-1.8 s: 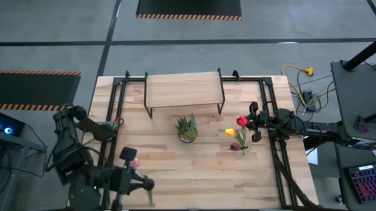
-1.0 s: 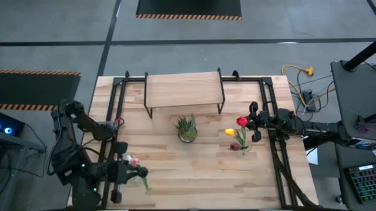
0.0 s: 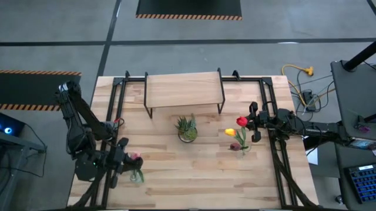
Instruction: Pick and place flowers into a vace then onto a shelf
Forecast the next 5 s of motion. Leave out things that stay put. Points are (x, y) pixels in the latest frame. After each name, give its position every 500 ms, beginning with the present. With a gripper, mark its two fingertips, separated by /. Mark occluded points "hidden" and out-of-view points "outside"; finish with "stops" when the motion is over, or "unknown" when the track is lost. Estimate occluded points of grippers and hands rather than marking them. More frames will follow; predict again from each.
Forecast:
black tulip: (138, 169) (136, 172) (133, 172) (130, 172) (129, 169) (128, 166) (128, 170) (128, 174) (131, 177) (139, 171) (140, 170)
robot's left gripper: (139, 167)/(139, 167) (137, 169)/(136, 171) (134, 171)/(132, 176) (129, 166)/(126, 171) (126, 163)/(123, 167) (124, 159)/(121, 163) (126, 161)/(124, 165) (129, 174)/(126, 178) (118, 178)/(116, 181) (113, 163)/(111, 165) (124, 124)/(124, 131)

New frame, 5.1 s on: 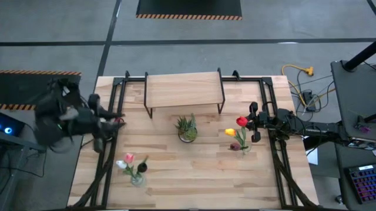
white tulip: (127, 170) (127, 170) (127, 170) (127, 170) (127, 170) (127, 172) (127, 173) (124, 177) stops
robot's left gripper: (128, 124)/(129, 131) (156, 122)/(156, 129) (167, 114)/(167, 119) (136, 123)/(137, 127) (118, 143)/(121, 146) (111, 159)/(114, 162) (111, 176)/(113, 179) (105, 185)/(107, 188) (91, 187)/(94, 190) (92, 199)/(96, 202) (108, 205)/(111, 209)

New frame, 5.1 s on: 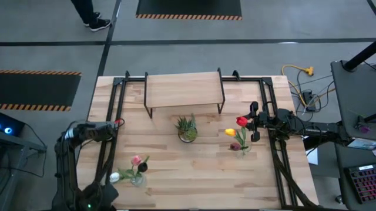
black tulip: (141, 171) (141, 171) (141, 171) (141, 171) (141, 171) (141, 171) (142, 170) (145, 168) (147, 166) stops
pink tulip: (135, 168) (135, 168) (135, 168) (135, 168) (135, 168) (135, 168) (136, 167) (139, 166) (143, 164) stops
white tulip: (123, 176) (123, 176) (123, 176) (123, 176) (123, 176) (123, 176) (124, 176) (128, 175) (131, 173) (133, 173) (134, 172)
ribbed clear glass vase: (138, 179) (138, 179) (138, 179) (138, 179) (138, 179) (138, 179) (139, 179) (141, 178) (144, 177) stops
robot's left gripper: (111, 206)/(115, 210) (136, 199)/(138, 203) (147, 196)/(151, 203) (142, 204)/outside (134, 194)/(140, 201) (132, 187)/(138, 194) (134, 183)/(142, 192) (135, 178)/(144, 187) (142, 172)/(150, 182) (146, 167)/(154, 177) (148, 166)/(156, 175)

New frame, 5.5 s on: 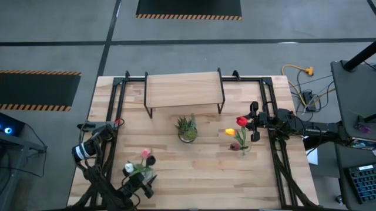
black tulip: (149, 166) (155, 149) (161, 132) (172, 96) (175, 75) (172, 72) (170, 70) (169, 69) (167, 71) stops
pink tulip: (145, 163) (152, 139) (159, 116) (164, 84) (165, 66) (163, 64) (161, 63) stops
white tulip: (136, 171) (142, 147) (149, 124) (157, 94) (159, 79) (158, 76) (156, 76) (154, 76) stops
ribbed clear glass vase: (147, 174) (151, 154) (156, 133) (162, 105) (163, 89) stops
robot's left gripper: (149, 167)/(155, 174) (155, 157)/(162, 164) (159, 126)/(167, 132) (157, 92)/(167, 97) (154, 80)/(164, 83) (157, 80)/(167, 83) (157, 80)/(168, 83) (157, 80)/(169, 84) (153, 80)/(165, 85) (152, 82)/(163, 88) (156, 93)/(166, 101)

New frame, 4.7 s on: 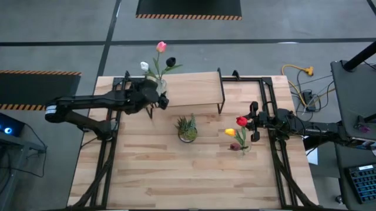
robot's left gripper: (153, 85)/(164, 91) (163, 103)/(171, 113) (173, 123)/(173, 126) (155, 122)/(155, 122) stops
robot's right gripper: (236, 121)/(236, 119) (236, 121)/(236, 119) (236, 121)/(236, 119) (237, 121)/(237, 119) (237, 122)/(237, 117) (250, 118)/(249, 107) (266, 121)/(264, 112) (268, 132)/(266, 125) (265, 138)/(263, 130) (260, 138)/(257, 130) (262, 139)/(259, 131)

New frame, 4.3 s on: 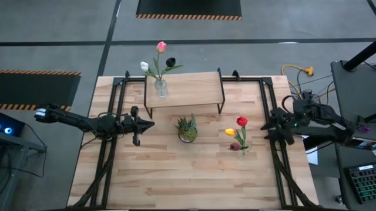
robot's right gripper: (264, 138)/(261, 131) (261, 139)/(258, 131) (258, 139)/(255, 132) (262, 145)/(260, 138) (262, 150)/(260, 143) (258, 154)/(258, 146) (257, 161)/(257, 152) (251, 163)/(253, 155) (246, 157)/(247, 148) (242, 155)/(245, 145) (240, 152)/(243, 143)

